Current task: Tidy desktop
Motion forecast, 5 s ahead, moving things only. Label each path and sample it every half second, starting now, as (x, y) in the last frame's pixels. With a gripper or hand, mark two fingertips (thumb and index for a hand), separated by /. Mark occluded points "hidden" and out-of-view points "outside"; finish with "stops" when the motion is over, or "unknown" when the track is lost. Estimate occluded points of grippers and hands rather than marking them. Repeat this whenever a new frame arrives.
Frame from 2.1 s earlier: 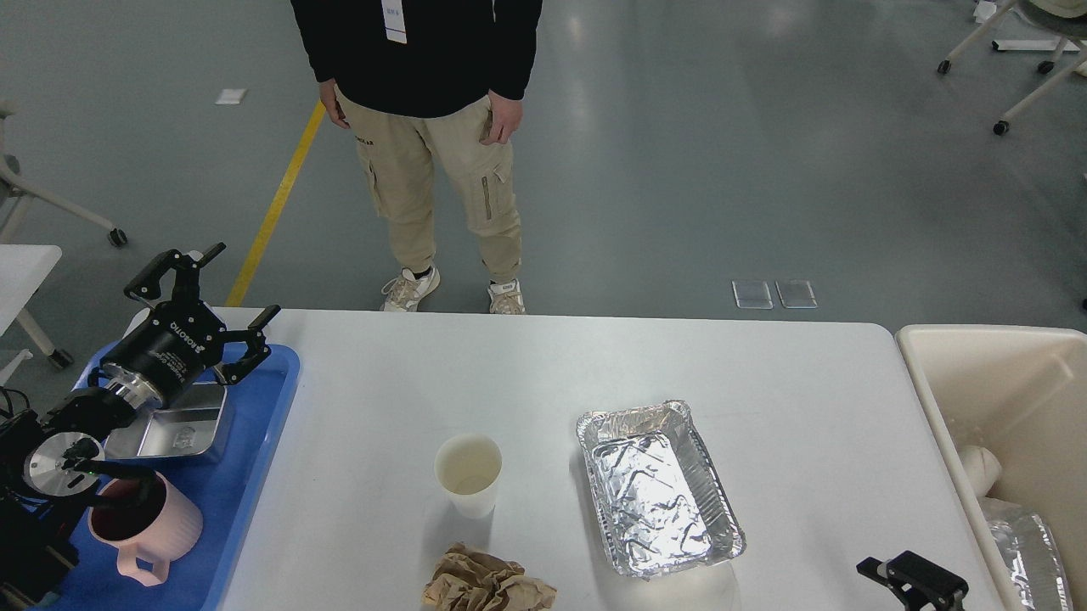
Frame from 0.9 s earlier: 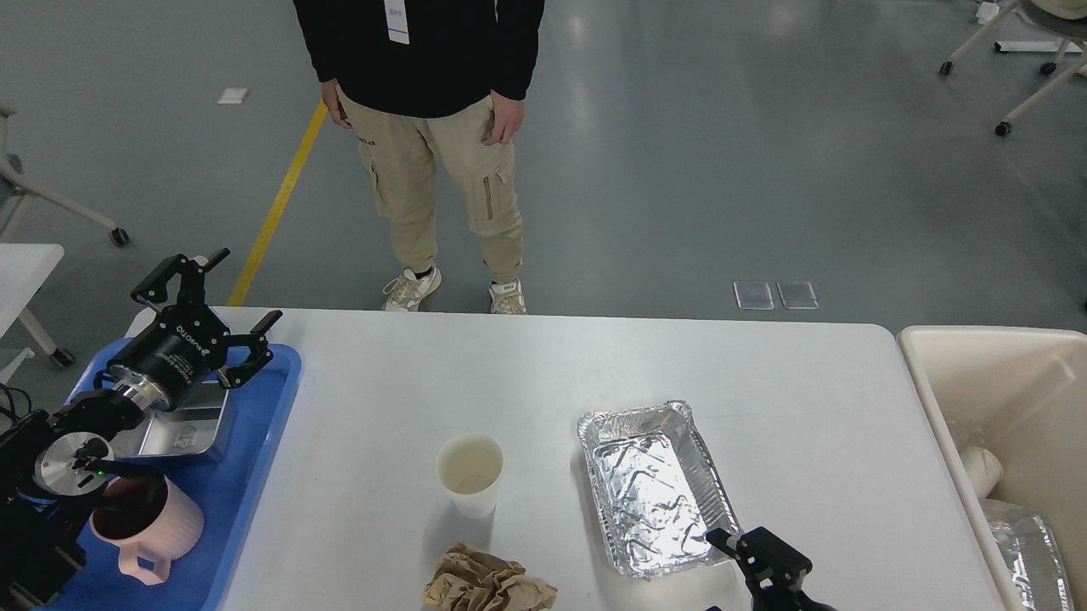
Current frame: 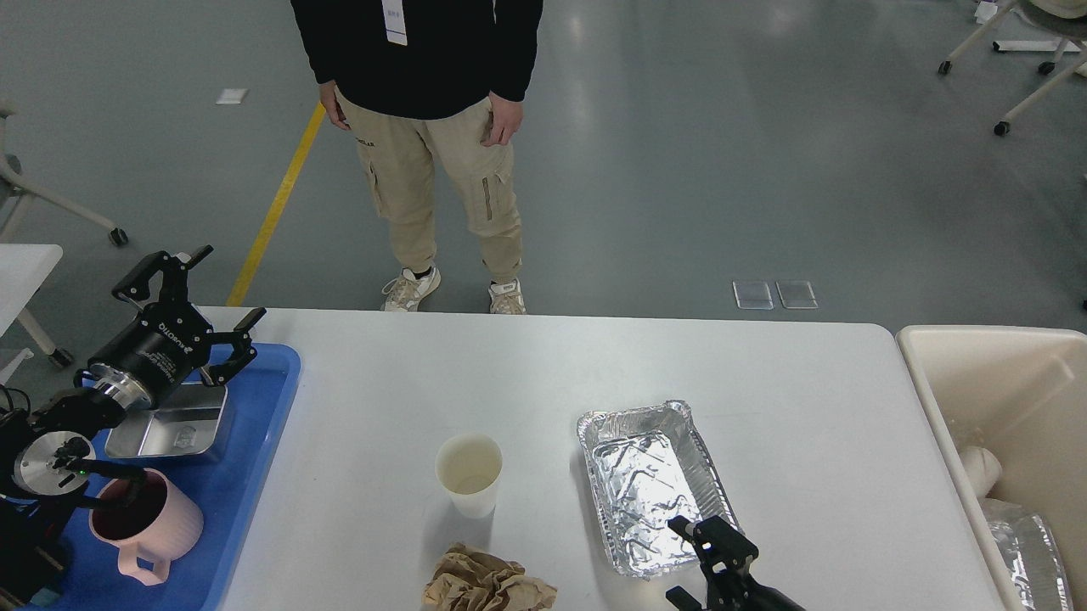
aluminum foil tray: (659, 489) (659, 489) (656, 477) (644, 458) (638, 463) (694, 446) (726, 451) (732, 487) (735, 505) (706, 499) (590, 404)
robot's left gripper: (216, 250)/(263, 306) (206, 252)/(254, 308) (203, 260)/(251, 316) (197, 258)/(247, 313) (165, 261)/(219, 316) (166, 261)/(221, 316) (170, 263)/(224, 317) (176, 264)/(231, 318) (188, 265)/(243, 319) (194, 262)/(249, 316) (198, 281)/(250, 336)
robot's right gripper: (669, 515)/(668, 579) (663, 504)/(662, 567) (664, 498)/(667, 539) (659, 525)/(659, 525) (649, 534)/(649, 534) (723, 506)/(723, 506) (766, 510)/(766, 510) (810, 560)/(810, 560) (838, 521)/(838, 521) (782, 496)/(782, 496) (670, 432)/(670, 432)

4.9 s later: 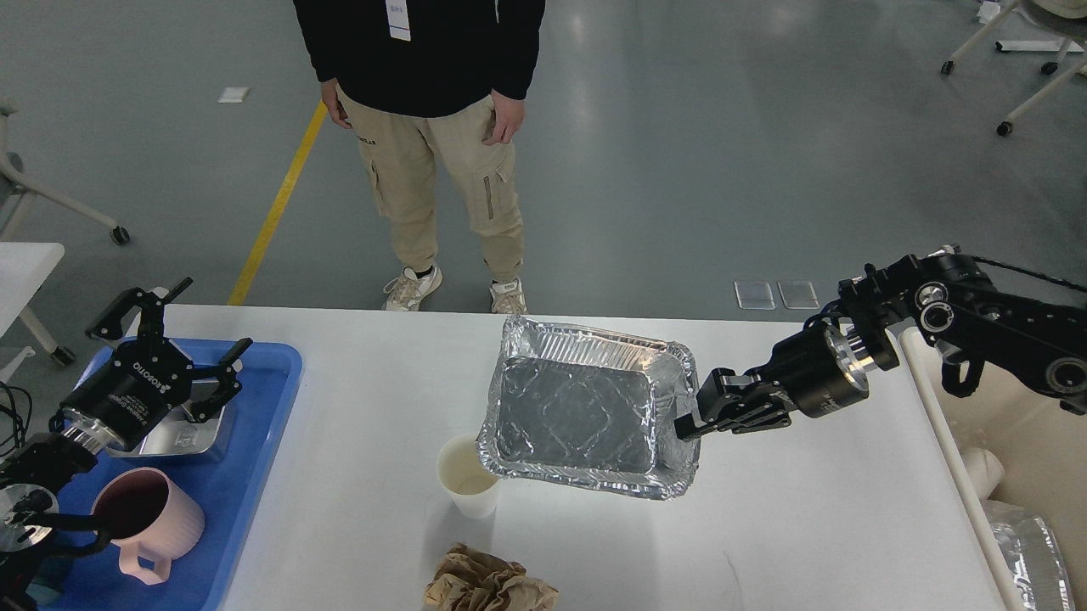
aluminum foil tray: (589, 407) (594, 382) (589, 384) (589, 384) (583, 382) (578, 381) (571, 376) (566, 369) (564, 362) (572, 361) (578, 372)
robot's left gripper: (198, 281)/(250, 336) (175, 286)/(230, 340) (134, 308)/(193, 360) (75, 310)/(112, 375) (109, 301)/(83, 363) (89, 328)/(28, 376) (94, 353)/(34, 400) (261, 372)/(200, 351) (435, 414)/(390, 371) (449, 445)/(408, 399) (462, 454)/(430, 422)
robot's right gripper: (678, 437)/(678, 437) (671, 414)/(671, 414) (667, 415)/(667, 415) (667, 413)/(667, 413) (655, 417)/(655, 417) (653, 410)/(653, 410) (652, 411)/(652, 411) (645, 397)/(645, 397) (644, 393)/(644, 393) (652, 391)/(652, 391) (652, 402)/(652, 402)

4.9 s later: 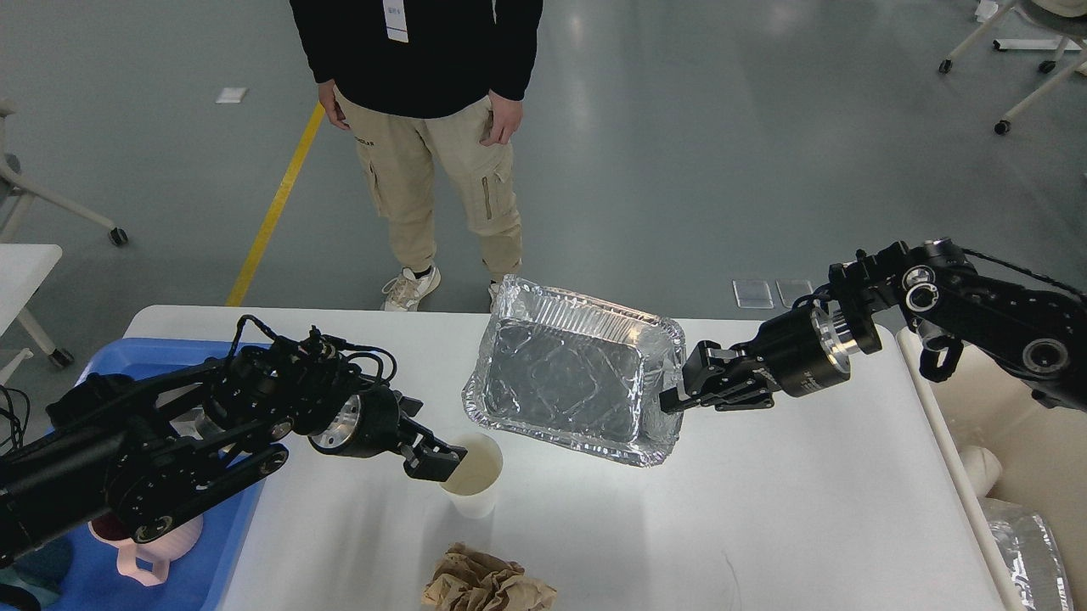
aluminum foil tray: (576, 373) (587, 369) (593, 370) (586, 390) (575, 420) (566, 428) (558, 425) (552, 423) (555, 433) (563, 434) (569, 437)
white paper cup: (470, 475) (456, 490) (409, 505) (362, 440) (328, 346) (365, 304) (489, 318) (590, 355) (613, 477) (598, 472) (595, 474)
robot's left gripper: (464, 447)/(427, 408) (439, 465)/(430, 455) (408, 479)/(407, 477) (344, 444)/(342, 442) (312, 349)/(309, 347) (332, 239)/(328, 236) (482, 276)/(478, 270) (588, 305)/(582, 297) (599, 337)/(582, 317) (557, 300)/(509, 264) (317, 291)/(263, 308)
robot's right gripper: (654, 403)/(654, 403) (660, 398)/(660, 398) (669, 403)/(669, 403) (670, 419)/(670, 419) (658, 440)/(658, 440) (644, 444)/(644, 444) (636, 431)/(636, 431) (634, 434)/(634, 434) (638, 436)/(638, 436) (642, 438)/(642, 438) (650, 438)/(650, 438)

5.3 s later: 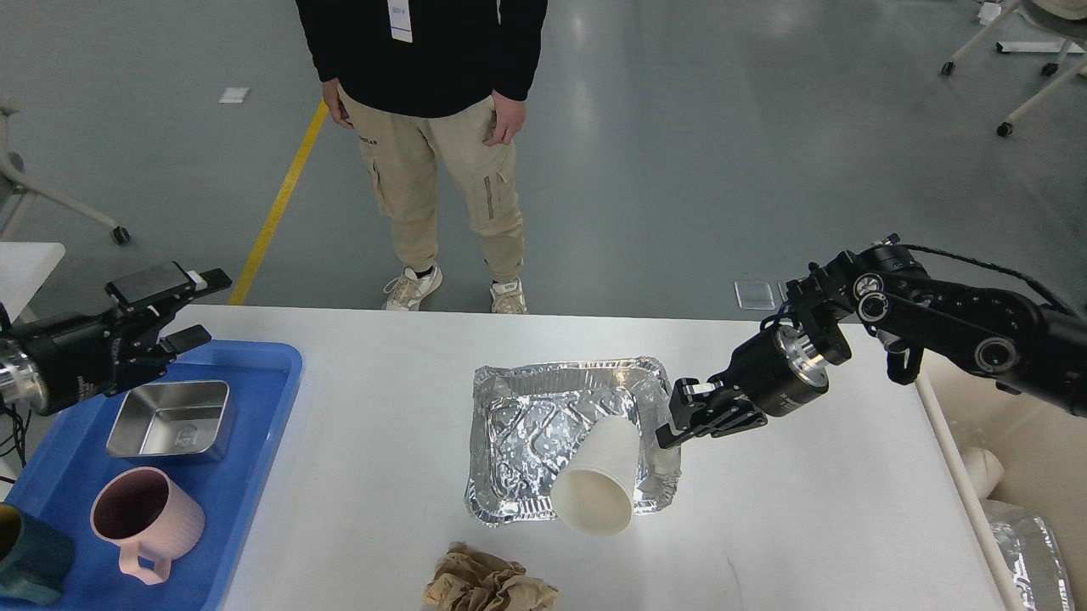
white paper cup: (598, 477) (583, 470) (573, 467) (569, 462) (571, 455) (568, 454) (568, 451) (564, 453) (562, 453) (568, 450) (574, 454)
crumpled brown paper: (487, 587) (487, 587) (487, 587) (487, 587) (487, 587) (487, 587) (487, 587) (489, 586) (495, 589) (493, 598) (438, 546)
robot's left gripper: (231, 276)/(210, 326) (42, 376)/outside outside (46, 358)/outside (245, 378)/(179, 374) (413, 486)/(361, 451) (495, 570)/(451, 520) (486, 587)/(442, 538) (491, 569)/(479, 556) (493, 582)/(489, 577) (438, 495)/(433, 492)

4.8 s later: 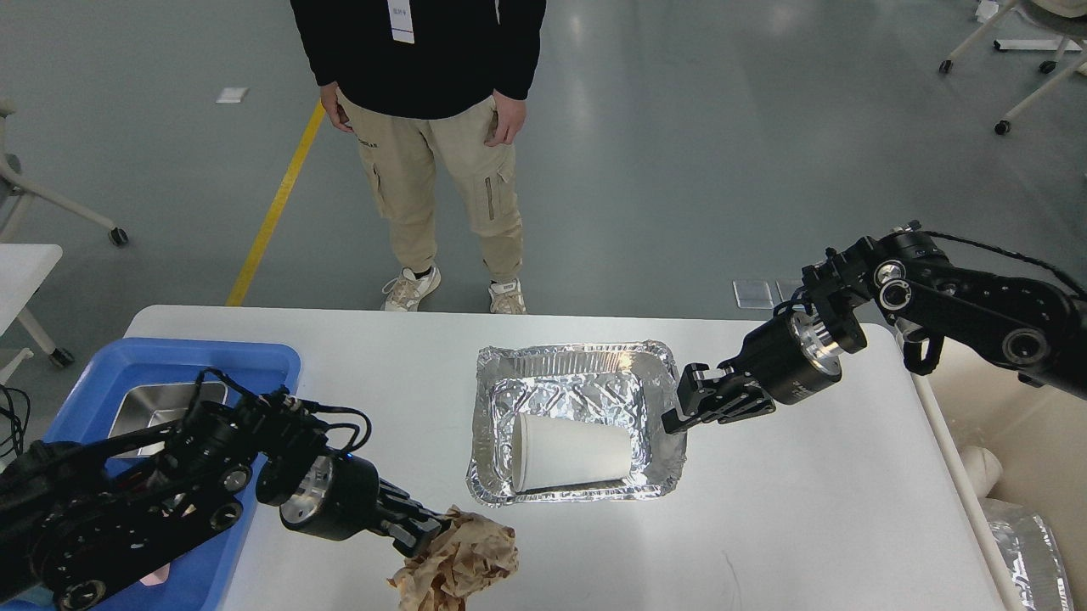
aluminum foil tray: (576, 423) (577, 426) (579, 419) (579, 426) (576, 423) (571, 423) (576, 427) (582, 419) (589, 422) (596, 428) (600, 429)
crumpled brown paper: (455, 563) (405, 511) (319, 421) (214, 281) (310, 233) (510, 269) (562, 327) (565, 365) (574, 383) (585, 396) (589, 397)
hand on the left: (343, 117)/(350, 132) (345, 119)/(353, 134) (346, 119)/(353, 134) (346, 117)/(353, 132) (283, 80)/(267, 111) (355, 34)/(351, 68) (379, 109)/(380, 133) (291, 151)/(289, 164) (309, 178)/(308, 188) (330, 186)/(330, 199) (345, 190)/(343, 204)
hand on the right: (498, 132)/(489, 146) (499, 132)/(491, 146) (499, 132)/(491, 146) (499, 132)/(491, 146) (516, 134)/(506, 149) (532, 146)/(521, 160) (507, 159)/(498, 174) (472, 169)/(467, 184) (482, 178)/(480, 192) (497, 183)/(494, 197) (511, 188)/(506, 204)
robot's left gripper: (461, 540)/(457, 536) (389, 466)/(383, 463) (305, 396)/(299, 395) (188, 258)/(184, 260) (267, 210)/(262, 212) (486, 223)/(480, 221) (547, 283)/(538, 279) (549, 305)/(510, 292) (553, 265)/(506, 257) (421, 197)/(382, 214) (163, 237)/(178, 302)
robot's right gripper: (658, 425)/(658, 425) (658, 425)/(658, 425) (659, 419)/(659, 419) (660, 424)/(660, 424) (657, 417)/(657, 417) (652, 416)/(652, 416) (656, 417)/(656, 417) (662, 406)/(662, 406) (670, 407)/(670, 407) (676, 417)/(676, 417) (678, 417)/(678, 417)

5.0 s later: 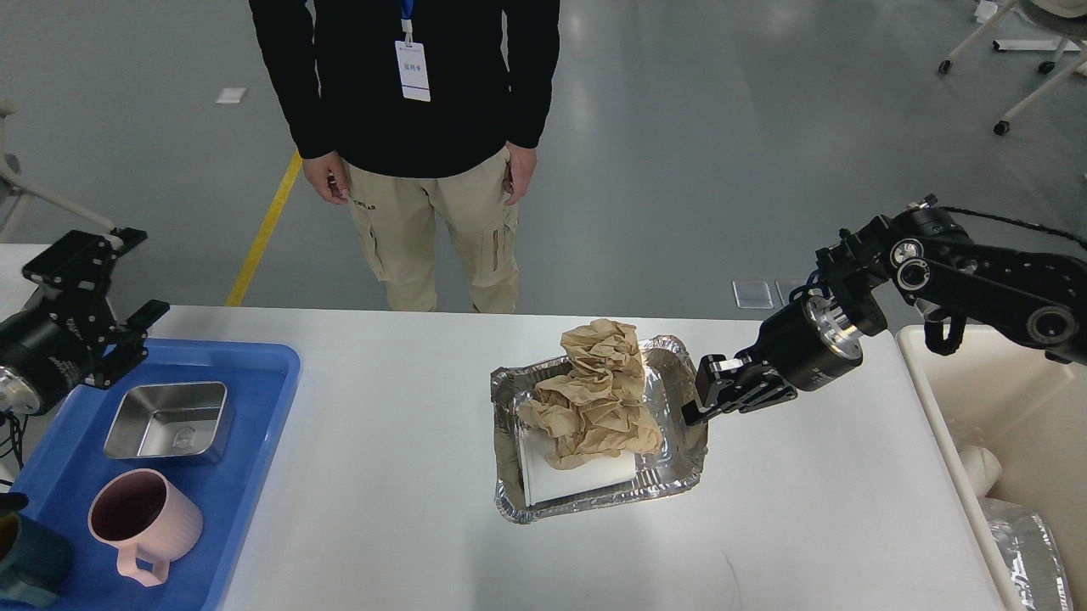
aluminum foil tray: (600, 429) (616, 428) (635, 414) (727, 394) (846, 372) (960, 355) (1024, 368) (1085, 383) (1085, 391) (1047, 557) (1037, 574)
white paper cup: (576, 465) (593, 462) (611, 447) (692, 415) (797, 384) (899, 359) (969, 364) (1038, 368) (1046, 376) (1000, 480) (995, 530)
crumpled brown paper: (589, 397) (616, 395) (636, 384) (737, 365) (870, 349) (992, 338) (1040, 349) (1085, 360) (1085, 372) (1030, 494) (1039, 584)
hand on the left: (345, 190)/(343, 204) (350, 190)/(346, 204) (393, 175)/(386, 215) (405, 94)/(432, 142) (367, 138)/(379, 166) (336, 176)/(335, 189) outside outside outside (419, 171)/(409, 185) (372, 170)/(368, 182)
hand on the right: (511, 188)/(506, 204) (513, 193)/(508, 209) (508, 194)/(503, 209) (505, 190)/(499, 205) (503, 185)/(496, 200) (503, 182)/(495, 195) (512, 182)/(502, 196) (519, 183)/(509, 197) (548, 183)/(538, 197) (536, 174)/(526, 188) (556, 156)/(551, 170)
robot's left gripper: (160, 236)/(175, 301) (15, 243)/(75, 311) (75, 298)/(140, 355) (67, 273)/(136, 330) (47, 272)/(121, 328) (48, 278)/(123, 333) (44, 275)/(120, 330) (46, 288)/(121, 343) (43, 304)/(117, 359) (32, 309)/(108, 363) (24, 307)/(101, 361)
robot's right gripper: (678, 417)/(678, 417) (694, 420)/(694, 420) (709, 411)/(709, 411) (737, 394)/(737, 394) (866, 393)/(866, 393) (1018, 411)/(1018, 411) outside outside outside outside outside

